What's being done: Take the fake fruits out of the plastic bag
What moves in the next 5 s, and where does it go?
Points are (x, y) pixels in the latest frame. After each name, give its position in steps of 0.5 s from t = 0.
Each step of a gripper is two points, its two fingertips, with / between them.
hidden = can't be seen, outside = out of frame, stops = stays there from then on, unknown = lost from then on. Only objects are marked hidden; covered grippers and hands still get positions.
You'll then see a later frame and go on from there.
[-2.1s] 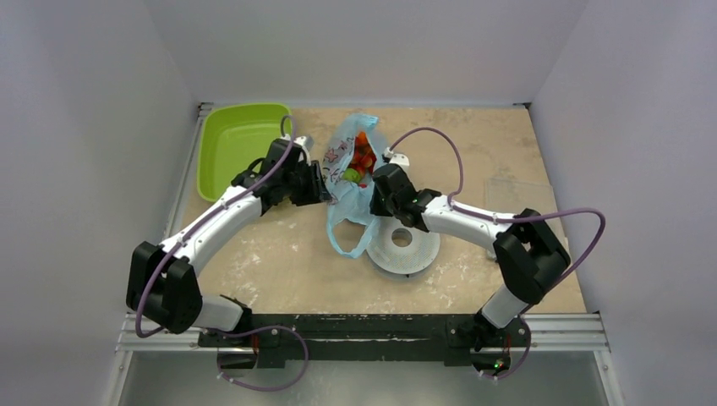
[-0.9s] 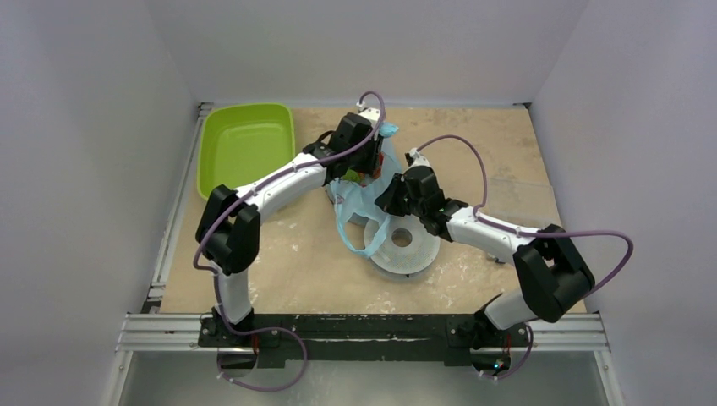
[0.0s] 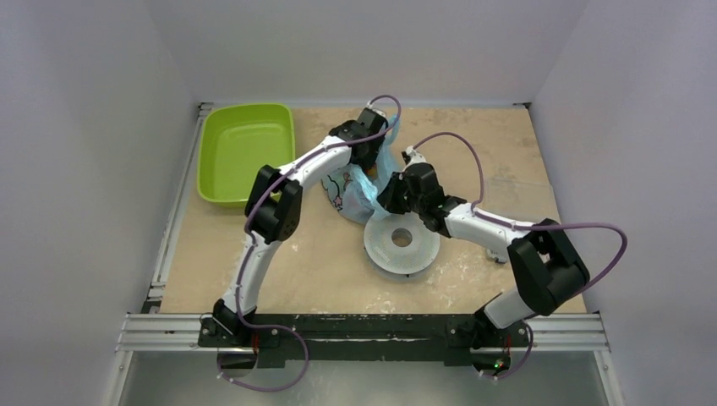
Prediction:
light blue plastic bag: (360, 182) (359, 181) (357, 179) (354, 180) (352, 181) (354, 180) (356, 180) (366, 164) (375, 146) stops
bunch of red berries: (364, 167) (359, 167) (352, 164) (347, 166) (337, 166) (319, 161) (331, 176) (335, 179) (318, 175) (279, 178) (266, 175)
orange fruit: hidden hidden hidden hidden hidden (344, 147) hidden (363, 160) (382, 155) (391, 155) (392, 155)
robot's left gripper: (344, 154)/(363, 162) (345, 163)/(354, 168) (344, 154)/(354, 159) (345, 176)/(355, 180) (344, 142)/(355, 146) (310, 117)/(322, 119) (331, 157)/(340, 158) (338, 159)/(345, 160) (322, 158)/(332, 159) (261, 146)/(275, 147) (262, 153)/(275, 154)
robot's right gripper: (375, 200)/(376, 200) (374, 198)/(376, 199) (373, 194)/(375, 195) (376, 176)/(377, 176) (376, 191)/(377, 191) (375, 190)/(376, 190) (373, 183)/(374, 183) (388, 148)/(389, 148) (392, 146)/(393, 146) (396, 156)/(398, 157) (398, 161)/(399, 162)

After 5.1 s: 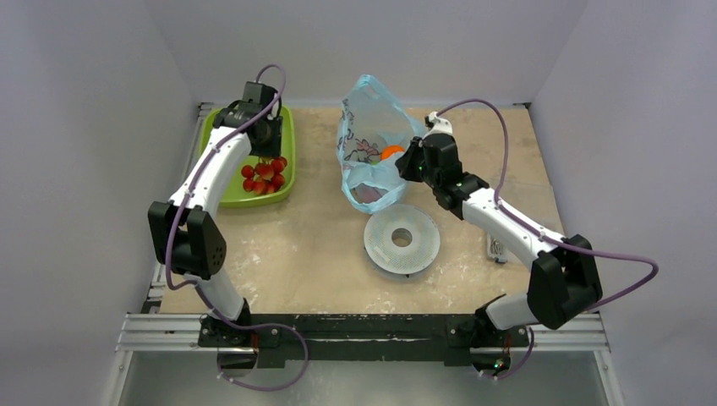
light blue plastic bag: (375, 145) (370, 147) (362, 152) (358, 157) (363, 159) (367, 160) (370, 164) stops
bumpy green fruit: hidden (373, 165) (370, 167) (366, 169) (367, 172) (369, 173) hidden hidden hidden hidden (360, 185)
orange fruit: (392, 155) (392, 155) (391, 155) hidden (381, 160) (383, 161) stops
robot's left gripper: (261, 154)/(274, 155) (257, 158)/(273, 159) (263, 156)/(286, 158) (330, 163)/(344, 172) (347, 165)/(355, 166) (369, 160)/(375, 161) (370, 179)/(382, 181) (365, 194)/(383, 199) (363, 198)/(385, 205) (363, 195)/(381, 201) (360, 167)/(380, 174)
robot's right gripper: (397, 162)/(398, 162) (391, 167)/(392, 167) (377, 174)/(378, 174) (362, 186)/(363, 186) (377, 182)/(378, 182) (380, 184)/(381, 184) (382, 186)/(384, 185) stops

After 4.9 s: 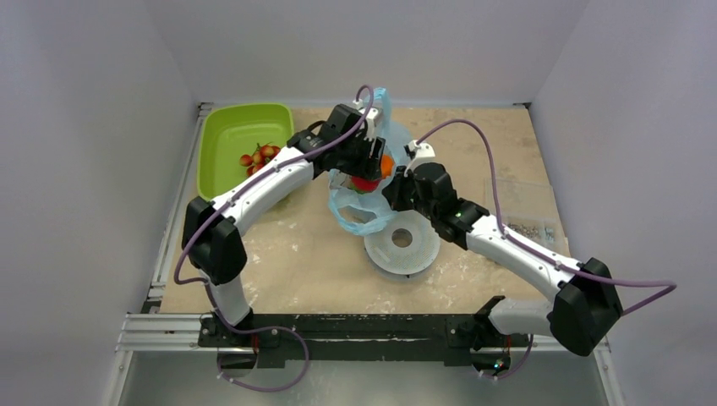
light blue plastic bag: (370, 167) (369, 169) (367, 169) (365, 169) (364, 170) (364, 170) (363, 169) (362, 169) (371, 181) stops
red apple: (365, 181) (353, 165) (289, 150) (243, 171) (234, 179) (233, 186) (230, 188) (223, 186) hidden (235, 190) (228, 191)
robot's left gripper: (361, 169)/(380, 175) (346, 151)/(366, 158) (276, 140)/(300, 146) (231, 163)/(253, 163) (225, 173)/(247, 171) (223, 182)/(244, 179) (219, 183)/(252, 179) (245, 164)/(274, 161) (334, 173)/(352, 189) (356, 187)/(368, 192) (357, 176)/(373, 179)
robot's right gripper: (383, 191)/(384, 190) (383, 194)/(384, 194) (382, 195)/(384, 195) (381, 193)/(382, 193) (380, 194)/(381, 194) (380, 194)/(381, 194) (379, 193)/(381, 193) (376, 195)/(377, 195) (382, 216)/(386, 215) (377, 217)/(378, 217) (377, 215)/(378, 215)

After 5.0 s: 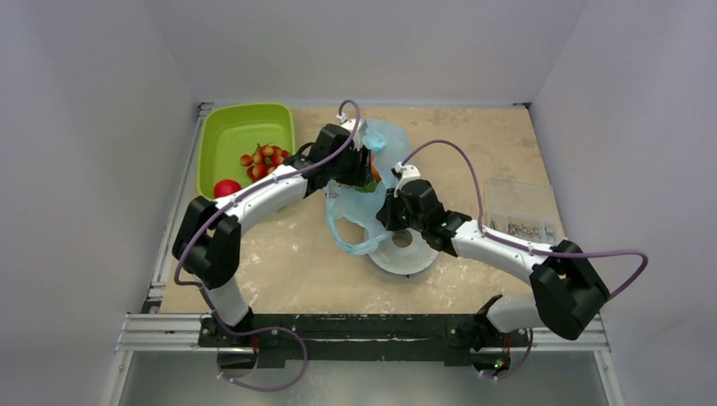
bumpy green fruit: (365, 182) (367, 181) (367, 181) (368, 177) (357, 166) (311, 165) (261, 167) (230, 168) (233, 171) stops
robot's left gripper: (357, 175)/(372, 178) (353, 176)/(376, 181) (354, 183)/(374, 187) (355, 174)/(375, 180) (355, 163)/(375, 170) (287, 152)/(309, 157) (248, 161)/(272, 162) (218, 168)/(240, 163) (221, 173)/(242, 166) (226, 180)/(246, 173) (223, 179)/(243, 171)

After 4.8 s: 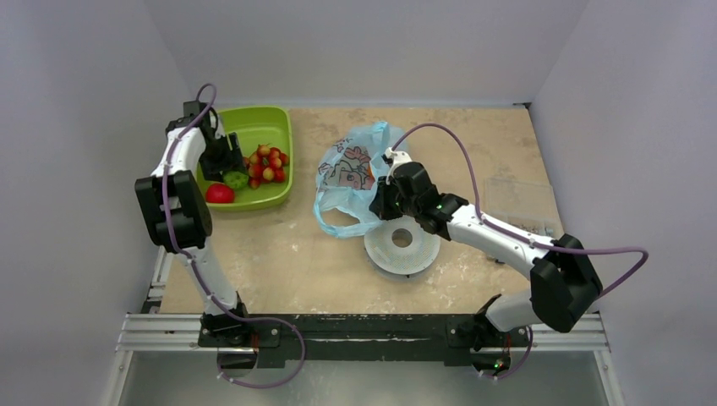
light blue plastic bag: (357, 177) (357, 177) (354, 172) (353, 169) (353, 168) (358, 176) (372, 173) (388, 177) (381, 179) (381, 181) (380, 174)
bumpy green fruit: (235, 178) (227, 165) (233, 162) (236, 175) (244, 193) hidden (244, 194) hidden hidden (244, 194) hidden
robot's left gripper: (225, 180)/(245, 173) (216, 167)/(238, 159) (223, 163)/(244, 156) (216, 171)/(247, 162) (215, 169)/(246, 160) (288, 173)/(308, 168) (354, 167)/(366, 166) (341, 162)/(367, 163) (365, 158)/(377, 160) (383, 172)/(388, 172) (386, 176)/(391, 177)
robot's right gripper: (370, 207)/(371, 207) (369, 207)/(370, 206) (363, 196)/(365, 196) (362, 194)/(363, 193) (361, 193)/(362, 192) (364, 205)/(365, 205) (385, 207)/(386, 206) (396, 218)/(397, 217) (388, 214)/(389, 214) (390, 210)/(398, 209) (388, 181)/(418, 186)

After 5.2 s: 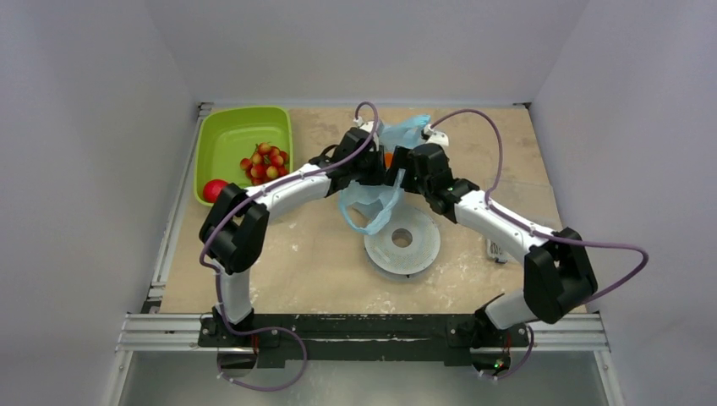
light blue plastic bag: (380, 172) (370, 167) (356, 161) (364, 164) (369, 166) (369, 167) (361, 164) (361, 169) (386, 146) (408, 128) (412, 135)
orange fruit: (387, 162) (384, 164) hidden (365, 168) hidden (375, 162) (367, 150) (346, 158) hidden hidden (227, 174)
robot's left gripper: (384, 178)/(389, 178) (357, 170)/(366, 170) (347, 167)/(367, 167) (352, 155)/(379, 157) (359, 173)/(384, 178) (358, 173)/(375, 177) (354, 154)/(372, 157) (335, 169)/(352, 172) (257, 154)/(280, 156) (221, 160)/(244, 156) (216, 175)/(238, 171)
robot's right gripper: (387, 173)/(417, 180) (374, 164)/(375, 164) (368, 172)/(369, 172) (374, 174)/(374, 174) (378, 175)/(378, 175) (380, 179)/(381, 179) (376, 188)/(377, 188) (376, 194)/(377, 194) (391, 158)/(392, 159) (415, 124)/(419, 125) (408, 140)/(418, 142)

